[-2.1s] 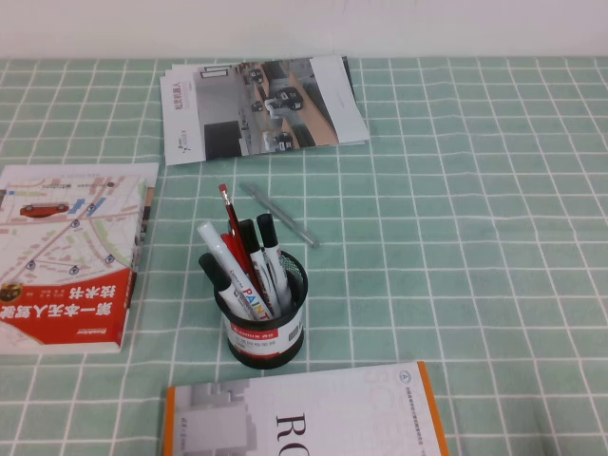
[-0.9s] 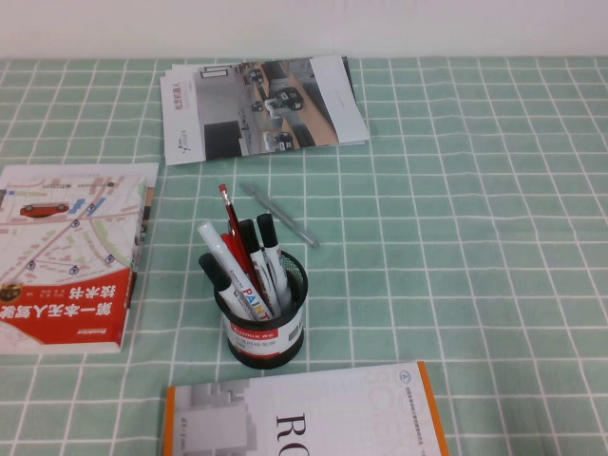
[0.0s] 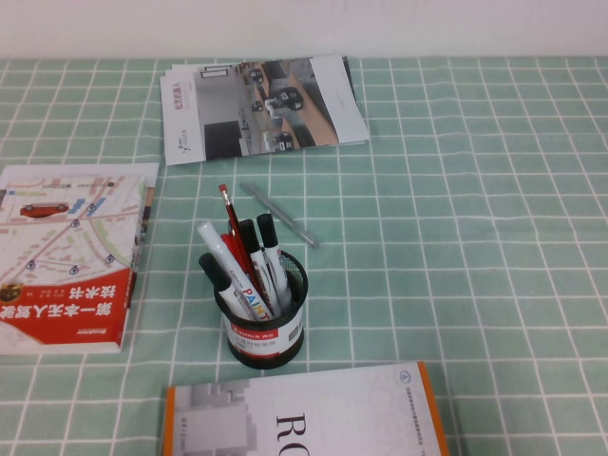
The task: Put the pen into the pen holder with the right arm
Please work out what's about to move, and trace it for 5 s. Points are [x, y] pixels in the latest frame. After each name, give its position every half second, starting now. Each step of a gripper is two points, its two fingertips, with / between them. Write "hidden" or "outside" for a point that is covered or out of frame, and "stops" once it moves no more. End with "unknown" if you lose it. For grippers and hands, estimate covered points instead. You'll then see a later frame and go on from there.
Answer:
silver pen: [280, 215] [280, 215] [280, 215] [280, 215] [280, 215] [281, 215] [287, 214] [295, 203] [311, 149] [355, 138] [352, 128]
robot's right gripper: outside [592, 254]/[592, 254] [518, 186]/[518, 186] [368, 187]/[368, 187] [285, 206]/[309, 196] [280, 232]/[302, 218] [299, 229]/[305, 224] [309, 226]/[313, 224] [319, 152]/[323, 149] [361, 153]/[366, 150] [370, 167]/[376, 164]

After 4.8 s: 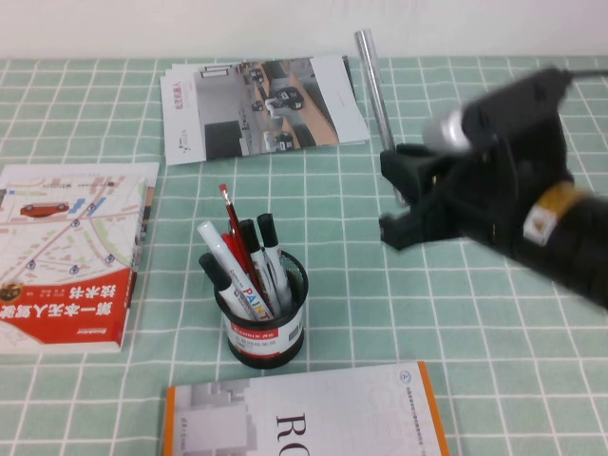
silver pen: [382, 117] [294, 149] [275, 211] [257, 273] [254, 285] stops
robot's right gripper: [387, 157]/[393, 154] [299, 195]/[304, 191] [262, 274]/[267, 269] [258, 269]/[281, 247] [286, 276]/[290, 272] [459, 310]/[459, 310] [561, 403]/[561, 403] outside outside outside outside

